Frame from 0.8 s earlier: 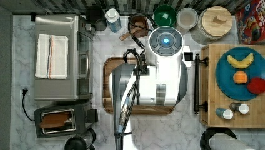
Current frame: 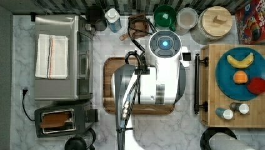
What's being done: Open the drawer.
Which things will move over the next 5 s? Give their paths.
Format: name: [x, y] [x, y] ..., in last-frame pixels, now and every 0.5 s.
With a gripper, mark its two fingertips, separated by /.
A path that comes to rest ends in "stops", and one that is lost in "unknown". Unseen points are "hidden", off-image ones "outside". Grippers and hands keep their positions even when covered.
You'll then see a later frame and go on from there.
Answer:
wooden drawer with black handle: [227, 85] [227, 85] [227, 85] [227, 85] [227, 85] [227, 85] [227, 85] [227, 85] [227, 85] [226, 85] [212, 85]
gripper: [164, 76]/[148, 63] [169, 76]/[150, 71] [188, 79]/[168, 78] [204, 75]/[184, 75] [206, 75]/[186, 75] [206, 77]/[188, 77] [203, 83]/[186, 83] [199, 84]/[182, 85] [199, 85]/[182, 84] [198, 83]/[182, 79] [182, 82]/[166, 77]

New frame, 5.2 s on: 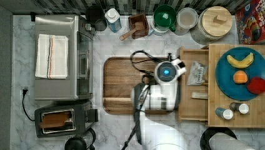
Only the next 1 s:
wooden drawer with black handle: [205, 85] [189, 85] [189, 85]
gripper: [171, 80]/[155, 77] [154, 79]/[138, 79] [154, 80]/[138, 78]

